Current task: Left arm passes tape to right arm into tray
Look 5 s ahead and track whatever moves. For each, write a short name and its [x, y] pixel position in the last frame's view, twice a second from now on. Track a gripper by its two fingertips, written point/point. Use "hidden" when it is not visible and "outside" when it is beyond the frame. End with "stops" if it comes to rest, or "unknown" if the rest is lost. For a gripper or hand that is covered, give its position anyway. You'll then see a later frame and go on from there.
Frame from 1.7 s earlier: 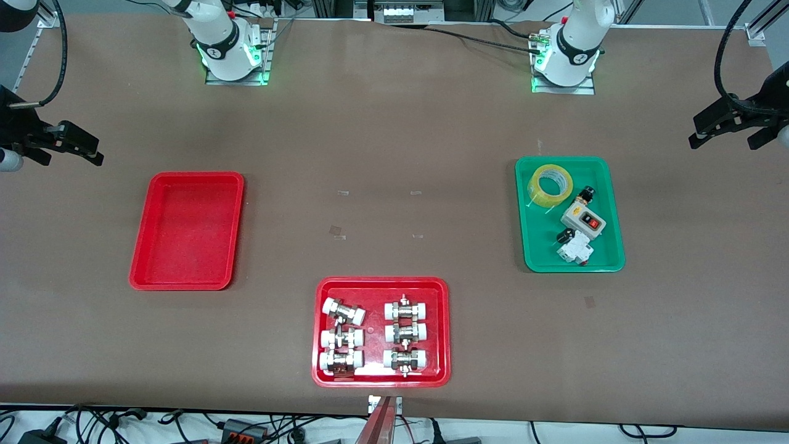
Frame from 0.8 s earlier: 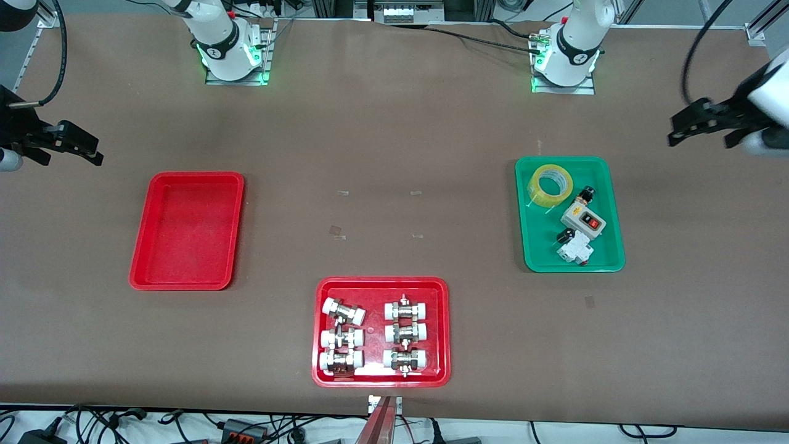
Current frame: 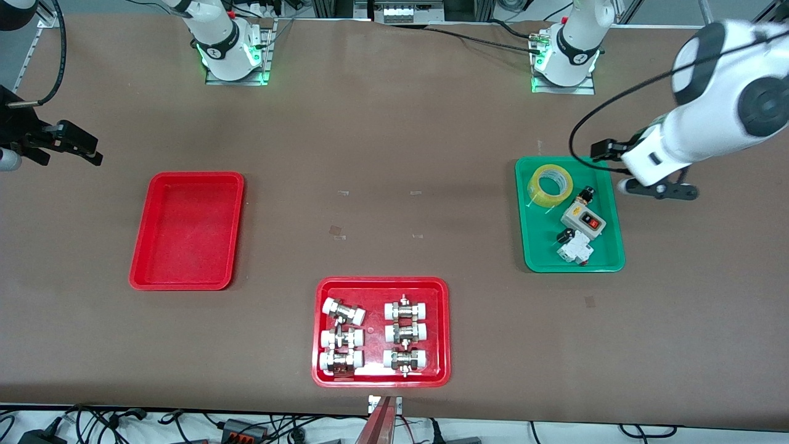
yellow tape roll: [550, 185] [550, 185] [550, 185] [549, 183] [530, 181] [489, 181] [423, 176] [360, 170] [329, 170] [290, 169] [260, 166]
robot's left gripper: [595, 158]/[636, 162] [568, 168]/[601, 170] [554, 178]/[583, 177] [560, 177]/[569, 177] [565, 180]/[572, 180] [532, 182]/[540, 181] [427, 168]/[435, 166] [367, 157]/[374, 155] [347, 166]/[354, 163] [296, 154]/[304, 151] [269, 153]/[278, 151]
robot's right gripper: [49, 160]/[97, 161] [49, 160]/[97, 161] [49, 160]/[97, 161] [49, 160]/[97, 161] [49, 160]/[97, 161] [49, 160]/[97, 161] [49, 160]/[98, 161] [55, 156]/[103, 156] [60, 157]/[107, 158] [87, 168]/[131, 167] [165, 172]/[197, 164]

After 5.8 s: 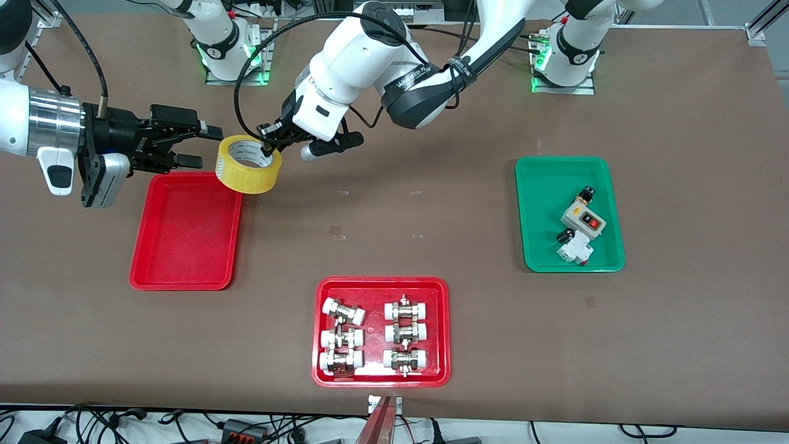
yellow tape roll: [249, 164] [248, 164] [248, 165] [249, 167] [249, 167] [249, 168] [249, 168] [251, 172] [240, 195] [212, 216] [200, 227]
robot's left gripper: [264, 153]/[272, 151] [263, 153]/[272, 151] [263, 153]/[271, 151] [265, 156]/[273, 154] [265, 157]/[274, 154] [265, 157]/[274, 154] [265, 157]/[273, 154] [271, 162]/[302, 153] [406, 188]/[443, 168] [535, 206]/[575, 185] [630, 197]/[678, 187]
robot's right gripper: [204, 162]/[223, 136] [204, 185]/[219, 157] [211, 183]/[224, 154] [217, 188]/[228, 158] [225, 186]/[235, 155] [234, 182]/[242, 158] [236, 180]/[242, 162] [237, 182]/[243, 164] [231, 208]/[237, 196] [197, 227]/[200, 222] [188, 232]/[190, 229]

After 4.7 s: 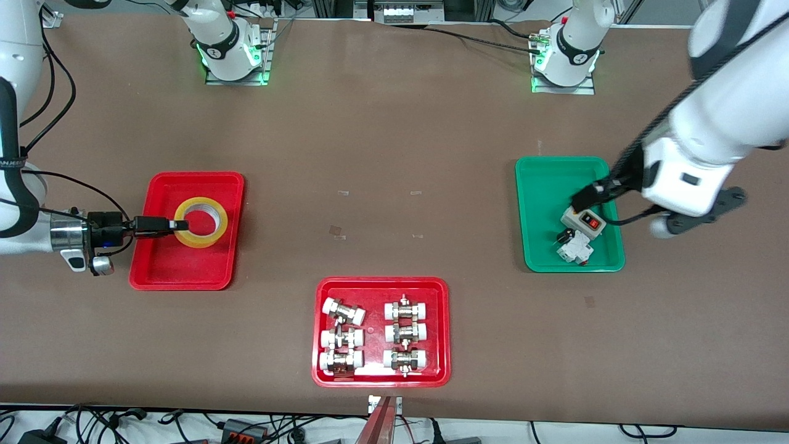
robot's left gripper: [572, 208]/[614, 190] [658, 180]/[708, 174] [691, 147]/[743, 146] [690, 139]/[742, 138] [691, 138]/[745, 138] [687, 139]/[741, 139] [689, 139]/[744, 139] stops
robot's right gripper: [189, 228]/[191, 224] [188, 233]/[190, 231] [186, 230]/[189, 228] [184, 228]/[187, 226] [181, 227]/[186, 225] [176, 232]/[189, 227] [158, 240]/[179, 229] [133, 242]/[164, 233] [113, 225]/[149, 224] [63, 202]/[106, 202] [56, 200]/[101, 208]

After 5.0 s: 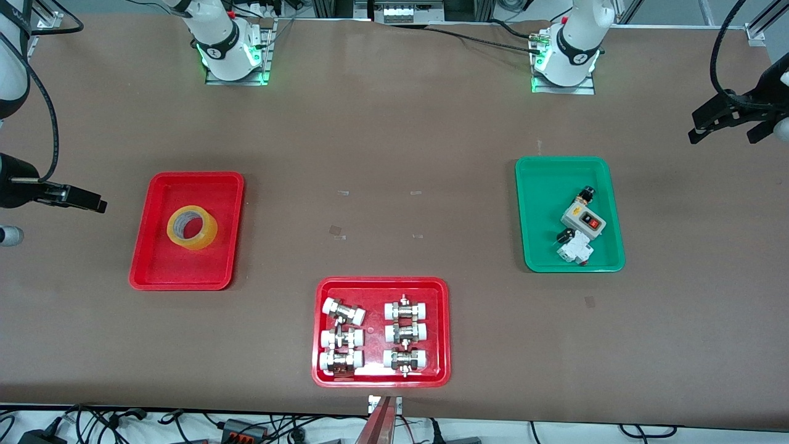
robot's right gripper: [57, 200]/[102, 208] [43, 198]/[89, 206] [25, 190]/[73, 199] [14, 184]/[64, 190] [38, 170]/[89, 175] [49, 153]/[98, 157] [45, 157]/[94, 161] stops

